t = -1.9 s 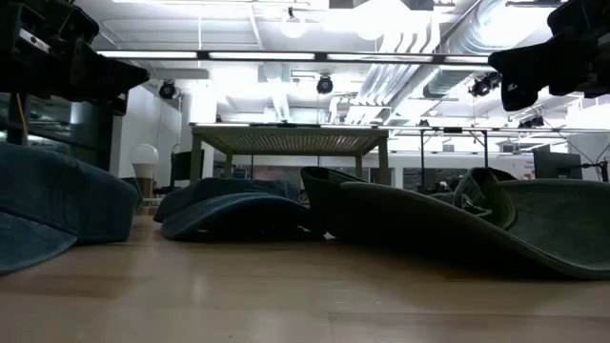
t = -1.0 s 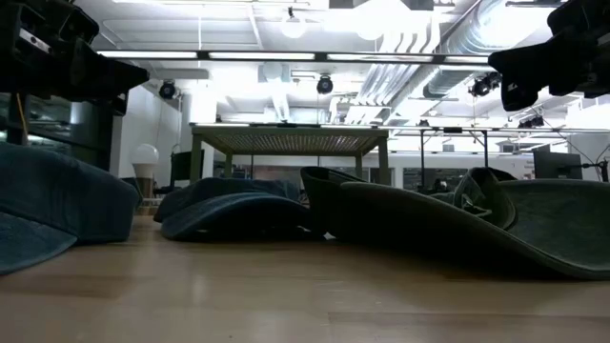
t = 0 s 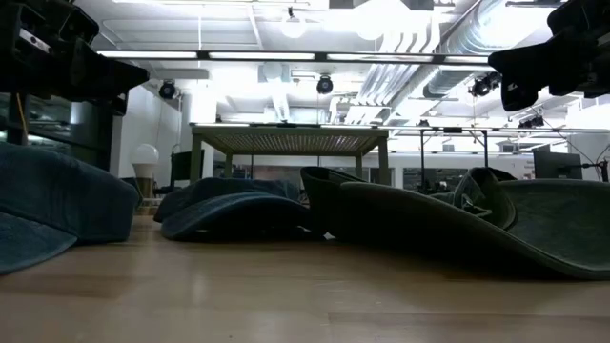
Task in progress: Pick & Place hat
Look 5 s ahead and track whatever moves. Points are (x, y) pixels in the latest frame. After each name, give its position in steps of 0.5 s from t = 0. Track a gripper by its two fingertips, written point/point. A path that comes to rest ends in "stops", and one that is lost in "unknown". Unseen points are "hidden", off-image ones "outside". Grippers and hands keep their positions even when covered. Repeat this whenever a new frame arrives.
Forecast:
robot's right gripper: (490, 59)/(490, 60) (493, 35)/(493, 36) (473, 48)/(473, 48) (469, 89)/(476, 93) (453, 140)/(480, 146) (444, 174)/(471, 174) (456, 192)/(482, 188) (452, 214)/(478, 209) (455, 225)/(478, 220) (461, 224)/(472, 222) (465, 218)/(466, 218)

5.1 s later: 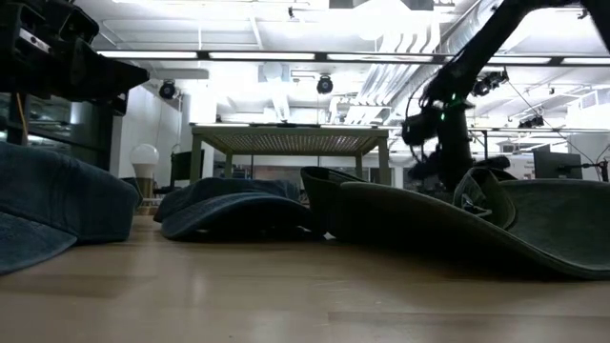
olive green baseball cap: (454, 206) (454, 206) (454, 206) (454, 206) (454, 197) (456, 176) (457, 154) (424, 119) (390, 84) (361, 79) (335, 93)
robot's right gripper: (461, 210)/(462, 210) (440, 193)/(457, 193) (437, 219)/(464, 218) (443, 227)/(454, 226) (453, 203)/(455, 203) (455, 159)/(457, 159) (457, 117)/(458, 117) (459, 78)/(461, 79) (409, 40)/(410, 41) (351, 27)/(352, 28) (330, 59)/(331, 61)

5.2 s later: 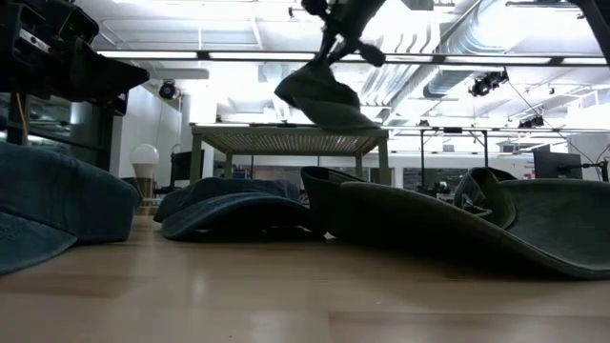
olive green baseball cap: (324, 98) (295, 97) (308, 105) (319, 114) (323, 116) (327, 118) stops
robot's right gripper: (318, 69)/(319, 70) (285, 66)/(287, 67) (303, 82)/(305, 83) (318, 96)/(319, 97) (320, 110)/(322, 110) (320, 113)/(323, 114) (315, 112)/(325, 116) (313, 97)/(329, 104) (375, 70)/(391, 75) (441, 67)/(462, 72) (476, 96)/(499, 105)

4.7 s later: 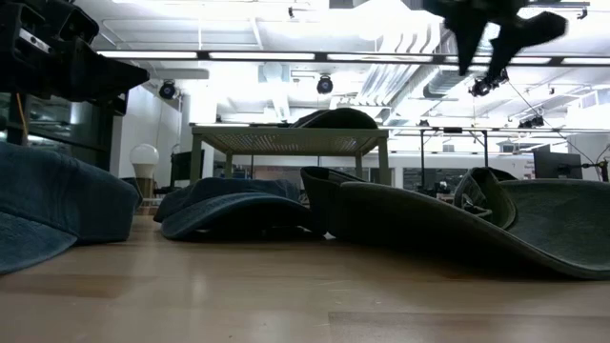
dark blue baseball cap: (529, 206) (529, 206) (529, 206) (529, 206) (529, 206) (529, 206) (525, 204) (515, 200) (505, 196) (505, 196) (507, 185)
robot's right gripper: (464, 78)/(487, 85) (492, 114)/(512, 125) (579, 145)/outside outside outside (608, 179)/outside outside (532, 227)/(578, 224) (532, 216)/(576, 213) (538, 214)/(552, 213) (529, 183)/(530, 183)

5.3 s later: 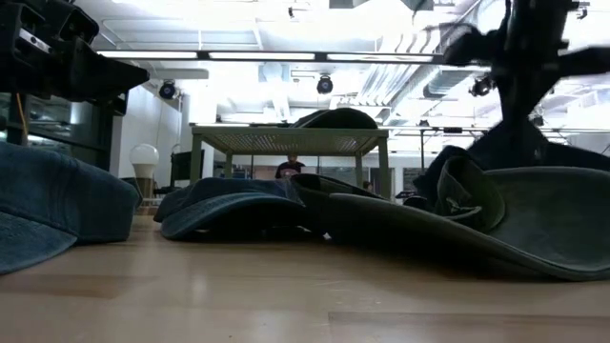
dark blue baseball cap: (511, 171) (489, 136) (490, 135) (468, 117) (418, 84) (358, 50) (347, 38) (335, 25) (327, 13) (331, 10) (316, 20)
robot's left gripper: (149, 80)/(149, 80) (149, 81)/(149, 80) (166, 85)/(165, 85) (164, 64)/(164, 64) (161, 54)/(160, 52) (199, 13)/outside (259, 3)/outside (268, 25)/outside (269, 20)/outside outside outside
robot's right gripper: (511, 130)/(511, 130) (495, 82)/(495, 82) (496, 80)/(496, 80) (478, 62)/(478, 62) (443, 16)/(443, 16) outside outside outside outside outside outside

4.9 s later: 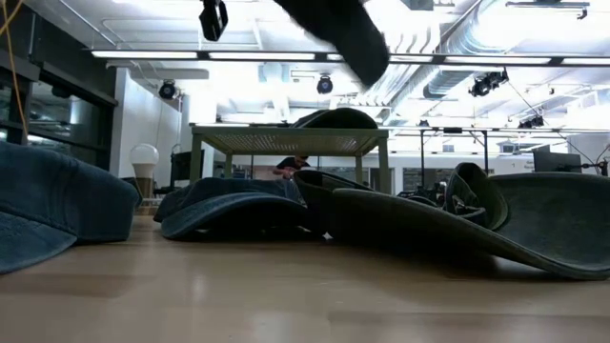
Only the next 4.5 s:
dark blue baseball cap: (326, 14) (282, 42) (292, 31) (301, 29) (310, 26) (315, 25) (315, 26) (314, 27) (318, 26) (324, 24)

